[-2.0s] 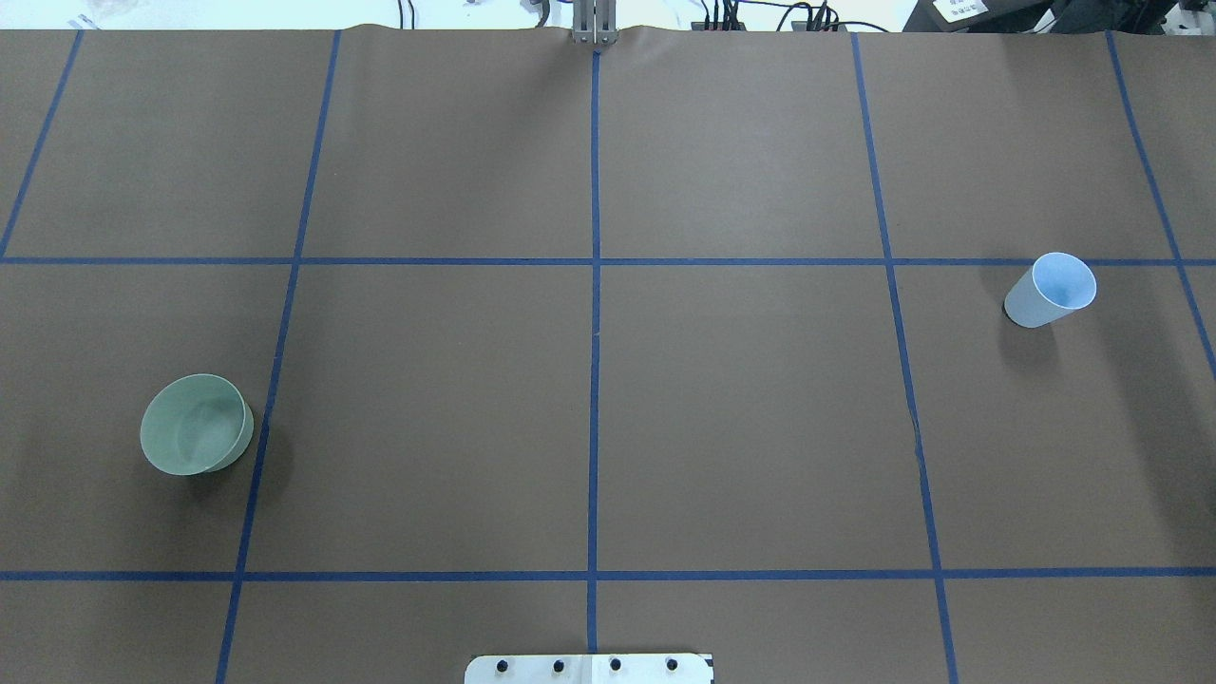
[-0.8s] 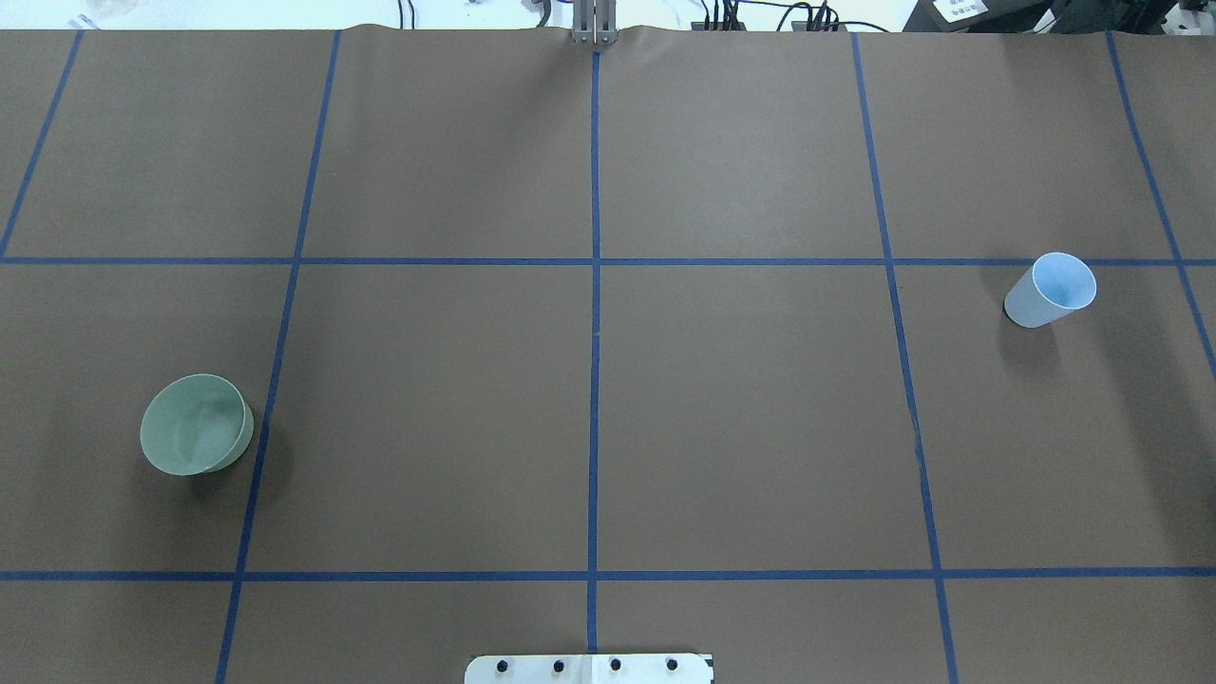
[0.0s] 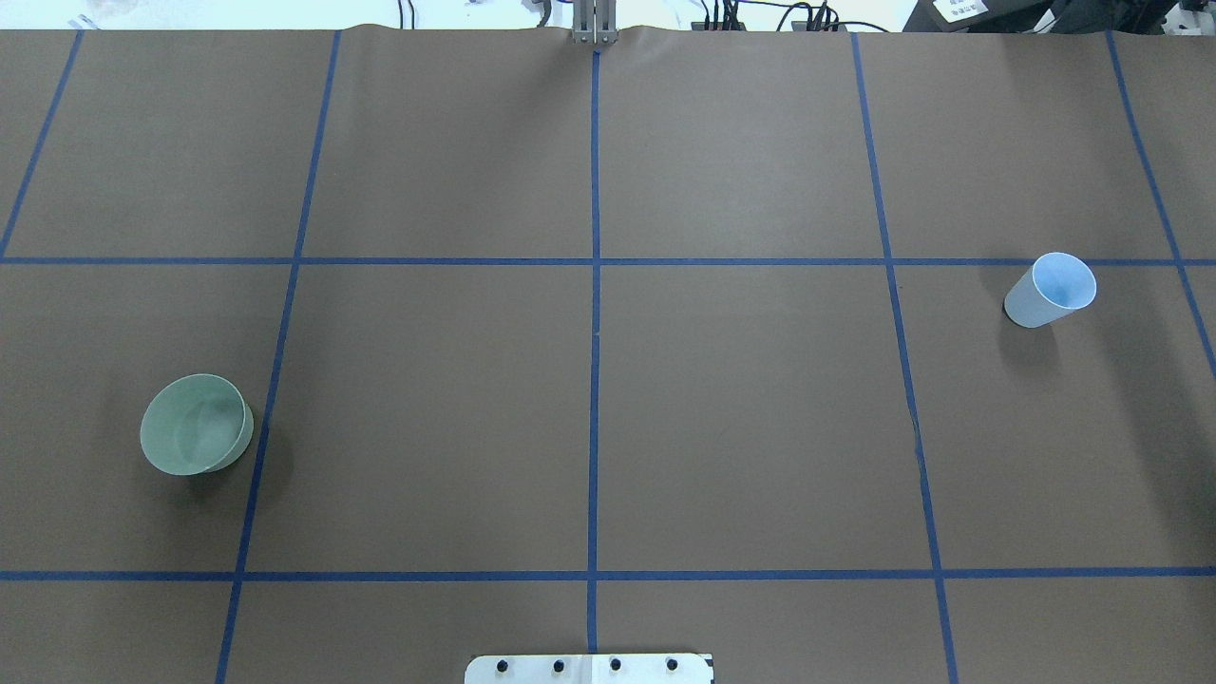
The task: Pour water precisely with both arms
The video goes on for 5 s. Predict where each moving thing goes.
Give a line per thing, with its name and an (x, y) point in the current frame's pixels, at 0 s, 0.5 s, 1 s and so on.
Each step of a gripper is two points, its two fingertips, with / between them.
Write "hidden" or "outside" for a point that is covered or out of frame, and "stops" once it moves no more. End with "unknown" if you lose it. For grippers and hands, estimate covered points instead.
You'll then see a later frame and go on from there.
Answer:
pale green bowl: (198, 426) (198, 426) (198, 426) (198, 426) (198, 426) (205, 424) (239, 415) (295, 391) (409, 337) (546, 308) (584, 317)
robot's left gripper: outside outside (48, 310)/(114, 318) (97, 399)/(164, 410) (124, 416)/(176, 425) (152, 418)/(169, 421) (171, 422)/(173, 422) (248, 387)/(249, 388) (362, 333)/(364, 333) (493, 309)/(495, 309) (544, 317)/(545, 317)

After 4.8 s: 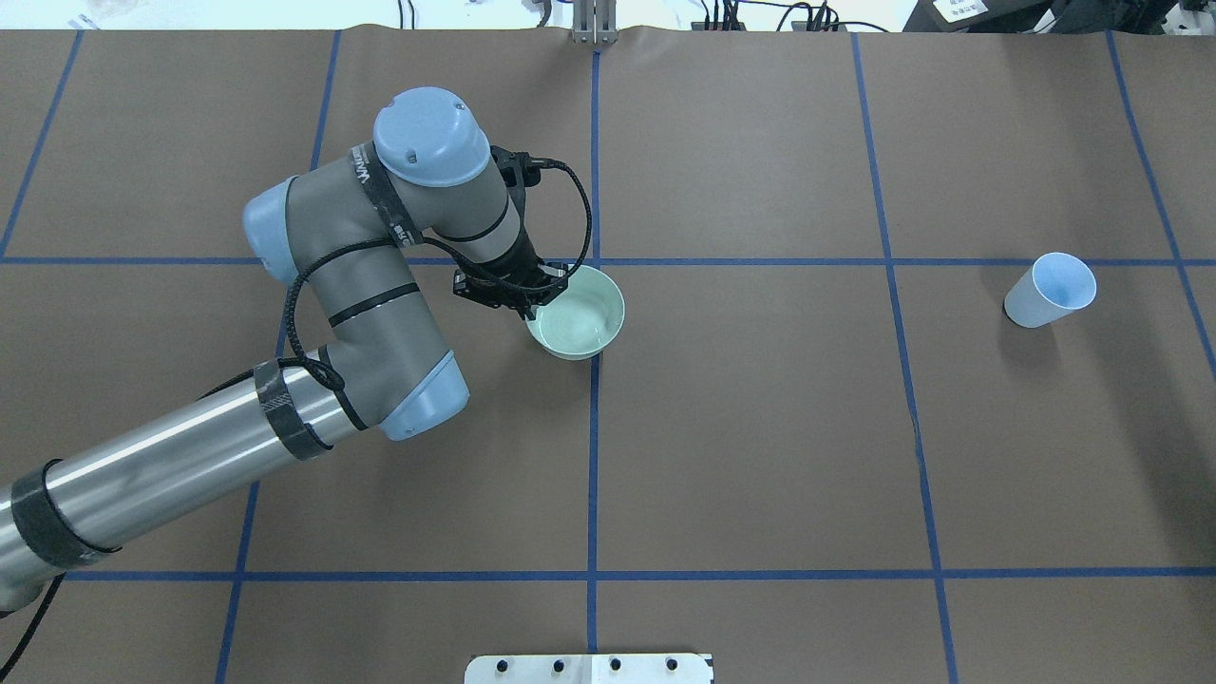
robot's left gripper: (528, 313)/(530, 313) (552, 321)/(555, 321) (528, 306)/(577, 305) (425, 252)/(497, 255) (229, 214)/(301, 231) (61, 178)/(132, 200) (20, 190)/(91, 209) stops
robot's right gripper: outside outside outside outside outside (1155, 213)/outside (1090, 224)/(1177, 255) (1034, 271)/(1117, 305) (1011, 299)/(1085, 334) (1007, 313)/(1076, 348) (995, 302)/(1060, 336)

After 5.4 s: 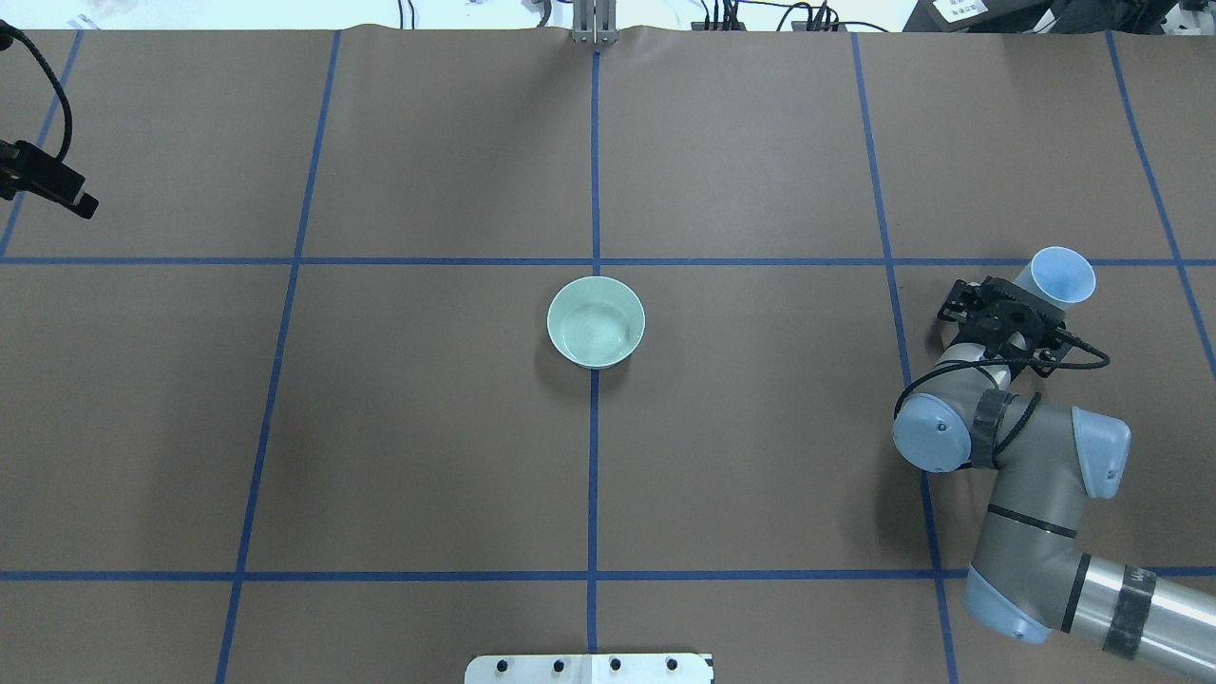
light blue cup: (1049, 285) (1052, 284) (1062, 279) (1054, 259) (1022, 237) (947, 229) (880, 254) (818, 292) (779, 306) (745, 308) (710, 307)
robot's right gripper: (994, 282)/(1057, 317) (1020, 272)/(1085, 308) (1040, 254)/(1104, 290) (1043, 239)/(1093, 267) (992, 216)/(1045, 239) (913, 212)/(965, 226) (841, 249)/(895, 244) (771, 310)/(815, 279) (753, 328)/(783, 284) (718, 333)/(744, 288) (682, 328)/(711, 285)

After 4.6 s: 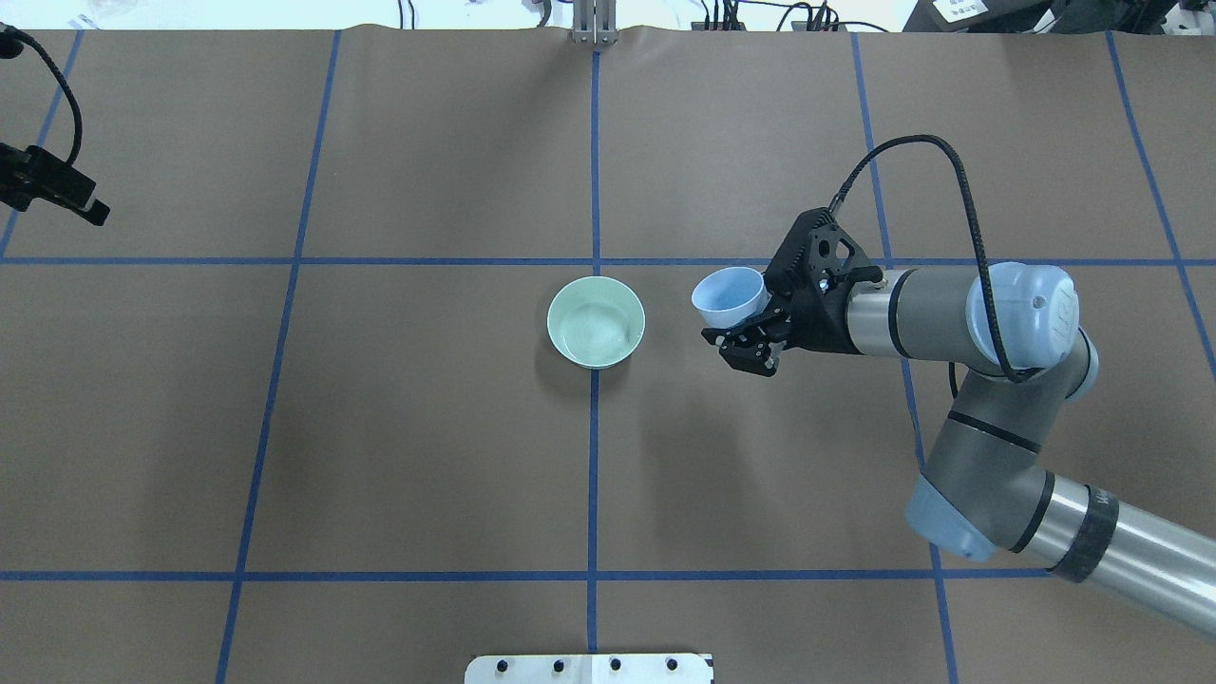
light blue cup: (733, 306) (700, 308) (668, 309) (654, 311) (647, 315) (643, 318) (641, 319) (635, 313) (624, 302) (614, 291) (658, 263)
robot's right gripper: (708, 332)/(735, 287) (671, 328)/(702, 285) (640, 327)/(673, 284) (630, 329)/(663, 287) (629, 336)/(662, 293) (616, 336)/(651, 292) (617, 339)/(651, 295) (611, 336)/(646, 292) (597, 327)/(638, 286) (584, 297)/(634, 267) (598, 262)/(655, 248)

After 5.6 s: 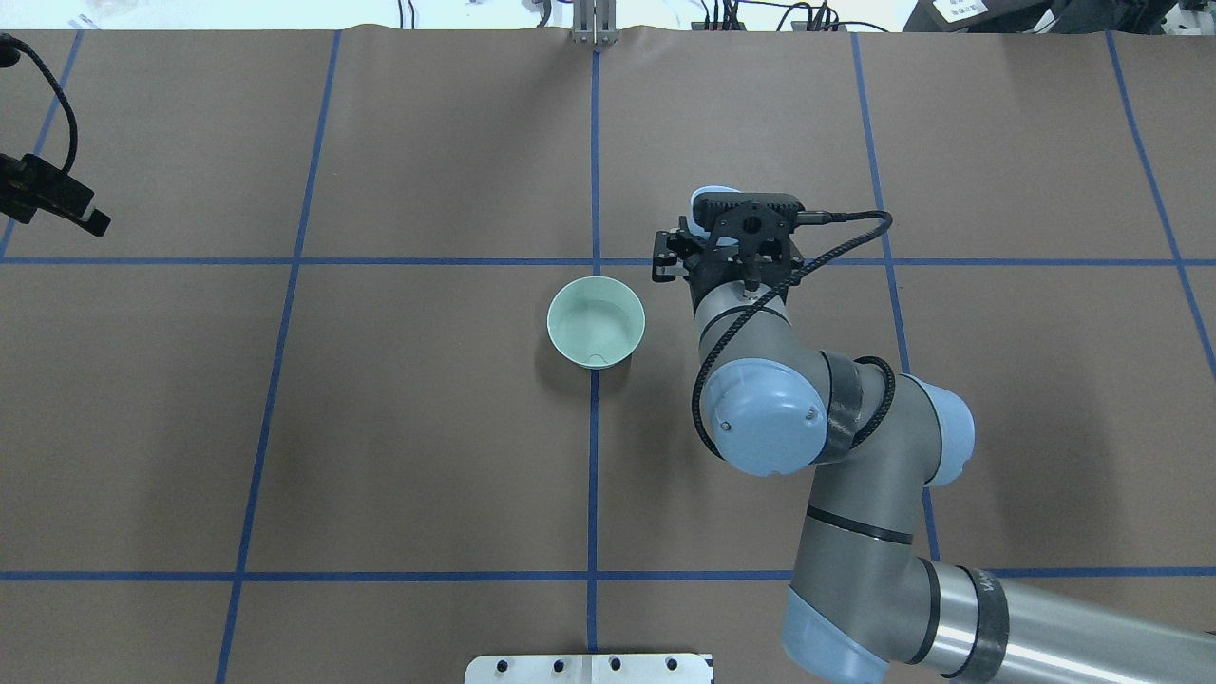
light blue cup: (714, 228) (833, 233) (947, 250) (1043, 277) (1079, 293) (1070, 300) (1065, 303) (1055, 307) (1051, 316) stops
robot's right gripper: (685, 223)/(745, 224) (801, 220)/(858, 233) (920, 236)/(976, 253) (1018, 259)/(1074, 279) (1056, 273)/(1110, 295) (1046, 273)/(1117, 302) (1037, 277)/(1108, 306) (1001, 298)/(1071, 326) (987, 316)/(1058, 344) (954, 305)/(1024, 335) (872, 279)/(943, 306)

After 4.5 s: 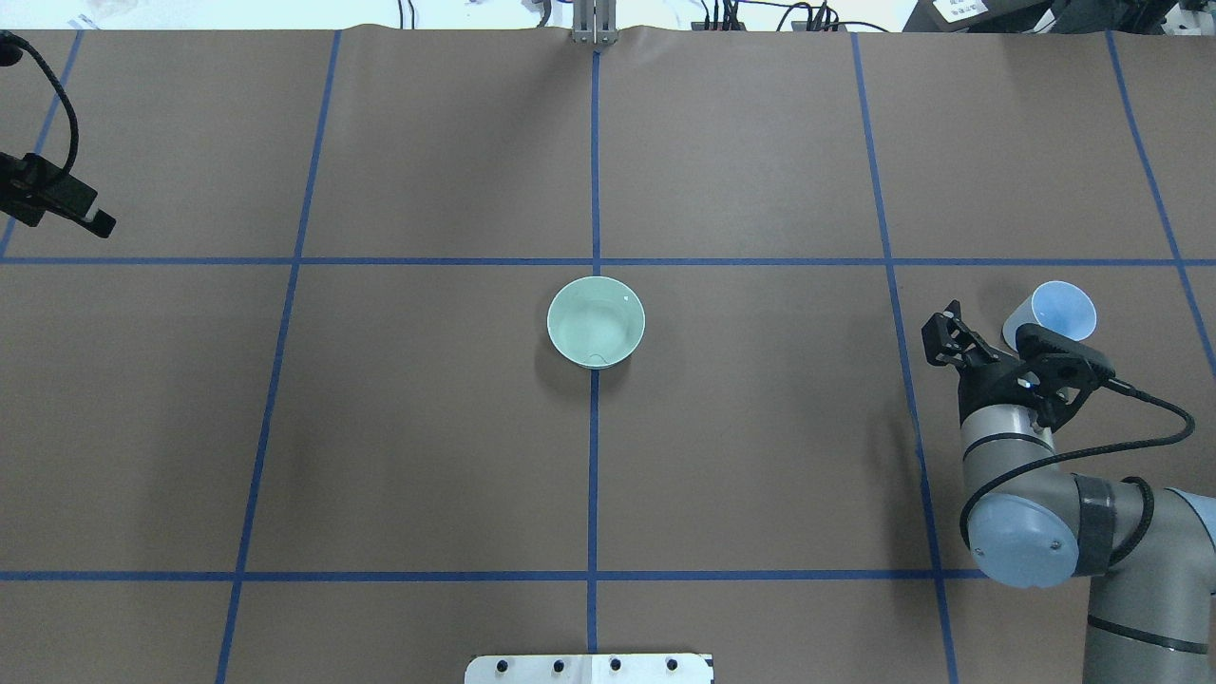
pale green bowl: (597, 323) (597, 323) (597, 323) (597, 323) (597, 323) (597, 323) (597, 323) (597, 323) (597, 323) (604, 321) (563, 287)
robot's left gripper: (43, 218)/(108, 229) (42, 217)/(108, 229) (58, 199)/(127, 206) (151, 178)/(228, 180) (314, 215)/(391, 213) (440, 253)/(517, 246) (498, 293)/(571, 285) (511, 311)/(580, 303) (520, 320)/(586, 313) (551, 324)/(566, 323) (551, 297)/(552, 297)
robot's right gripper: (954, 305)/(1023, 335) (872, 278)/(943, 305) (910, 181)/(990, 200) (1054, 114)/(1145, 112) outside outside outside outside outside stops

